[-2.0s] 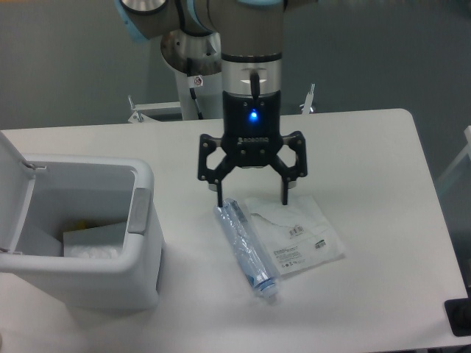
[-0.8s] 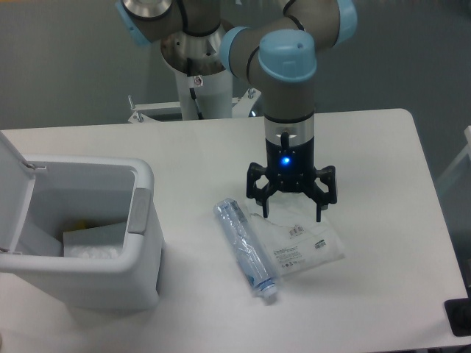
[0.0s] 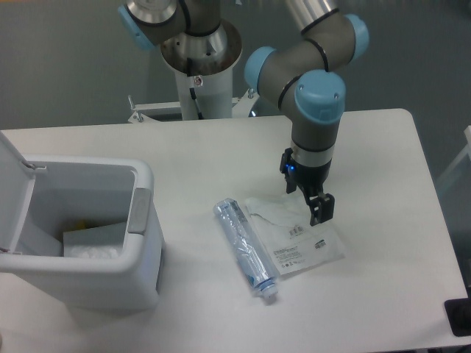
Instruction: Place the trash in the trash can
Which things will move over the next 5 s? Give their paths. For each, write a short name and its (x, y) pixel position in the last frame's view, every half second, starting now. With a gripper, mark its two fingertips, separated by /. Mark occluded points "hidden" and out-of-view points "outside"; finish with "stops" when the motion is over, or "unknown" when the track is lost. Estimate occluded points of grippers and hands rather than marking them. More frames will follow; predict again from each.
white plastic bag: (296, 235) (296, 235) (296, 235) (296, 235) (296, 235) (297, 234) (297, 234) (299, 234) (298, 236) (306, 235) (322, 231)
gripper: (314, 223)/(291, 193) (304, 223)/(292, 190) (292, 223)/(282, 189) (286, 229)/(276, 197) (285, 230)/(275, 198) (285, 232)/(275, 200) (286, 233)/(276, 201) (288, 231)/(279, 203) (285, 226)/(279, 210) (286, 223)/(283, 215) (298, 222)/(298, 222)

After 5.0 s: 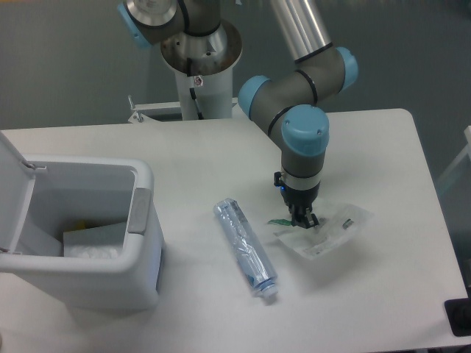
white plastic bag: (322, 231) (335, 235) (322, 227) (283, 214) (184, 201) (110, 194) (95, 203) (92, 212) (91, 216) (93, 218) (94, 227)
gripper: (298, 222)/(298, 222) (306, 238)/(306, 238) (285, 253)/(285, 253) (253, 232)/(253, 232) (148, 219)/(148, 219) (53, 208)/(53, 208) (49, 216)/(49, 216) (56, 227)/(56, 227) (56, 228)/(54, 227) (69, 231)/(63, 229) (82, 235)/(52, 228)

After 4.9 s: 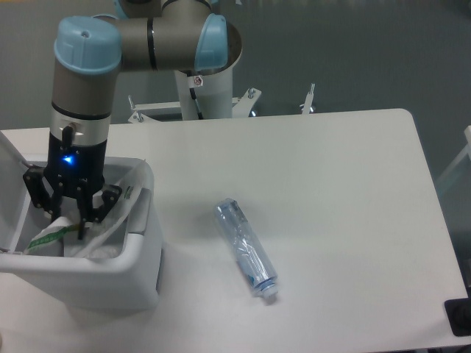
white plastic bag: (93, 221) (99, 245) (99, 249) stops
gripper: (79, 236)/(56, 231) (89, 232)/(45, 221) (96, 201)/(45, 189) (234, 192)/(172, 192) (293, 236)/(244, 245) (299, 262)/(256, 274) (293, 282)/(253, 294) (287, 274)/(248, 286) (283, 273)/(244, 284) (286, 272)/(247, 284) (281, 273)/(243, 285)

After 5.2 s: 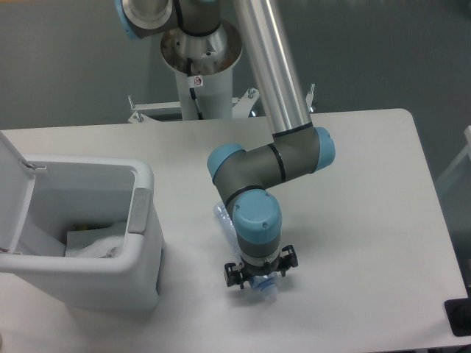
clear plastic bottle: (247, 248) (247, 248) (247, 248) (247, 248) (248, 247) (248, 247) (251, 245) (265, 245) (291, 248) (267, 235) (222, 218)
gripper: (281, 273)/(243, 285) (280, 274)/(243, 285) (279, 275)/(245, 285) (280, 274)/(248, 283) (278, 274)/(250, 282) (278, 274)/(250, 283) (279, 274)/(251, 282) (295, 275)/(266, 286) (337, 277)/(303, 292) (327, 261)/(281, 270) (275, 248)/(217, 251)

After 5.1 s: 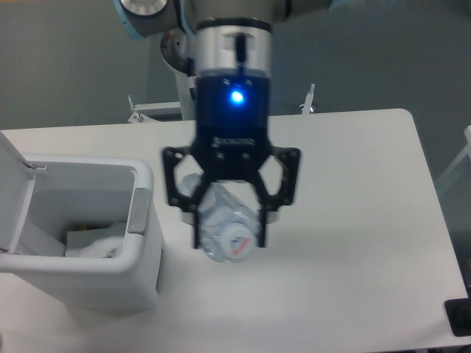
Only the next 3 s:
white plastic bag: (99, 249) (99, 249) (99, 249) (99, 249) (99, 249) (93, 247) (88, 246)
clear plastic bottle: (216, 216) (141, 217) (72, 217) (66, 213) (70, 222) (95, 242) (113, 252)
gripper: (266, 246)/(207, 248) (143, 245)/(82, 239) (82, 244)/(27, 234) (75, 234)/(26, 225) (78, 236)/(27, 226) (90, 234)/(32, 223) (189, 223)/(128, 224)

